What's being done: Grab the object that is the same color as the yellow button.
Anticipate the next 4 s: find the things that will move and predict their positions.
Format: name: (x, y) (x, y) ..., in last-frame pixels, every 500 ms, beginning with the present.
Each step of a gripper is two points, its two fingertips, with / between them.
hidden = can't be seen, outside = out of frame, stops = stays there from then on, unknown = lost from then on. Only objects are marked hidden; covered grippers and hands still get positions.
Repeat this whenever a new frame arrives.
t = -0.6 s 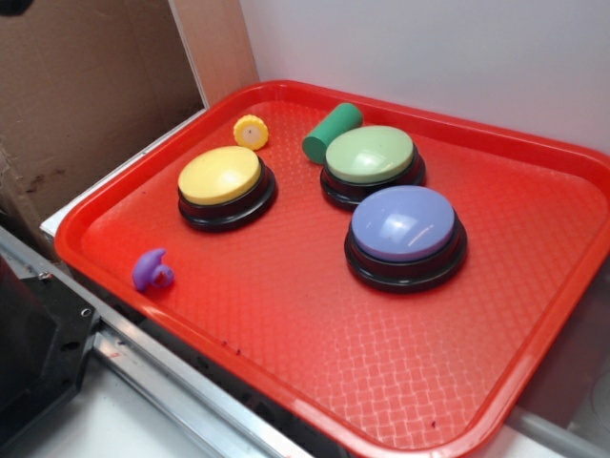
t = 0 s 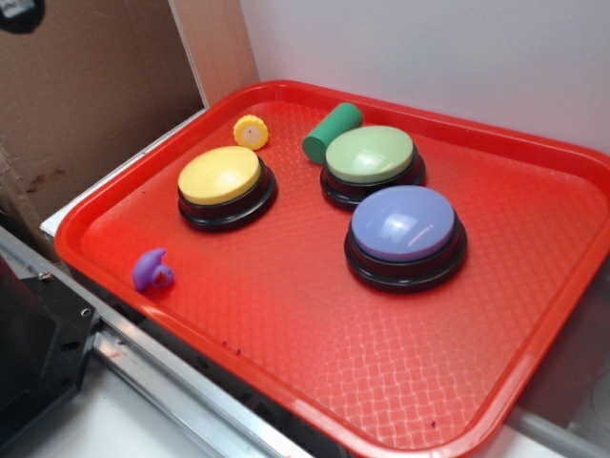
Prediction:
yellow toy corn piece: (251, 133) (251, 133) (251, 133) (251, 133) (251, 132) (252, 130) (248, 120) (236, 96) (225, 72)
robot's right gripper: outside/(35, 16) (54, 28)/(121, 34) (140, 68)/(213, 59) (198, 93)/(262, 70) (223, 127)/(282, 107) (240, 144)/(295, 126) (238, 134)/(284, 126) (233, 92)/(283, 94) (223, 87)/(274, 95)

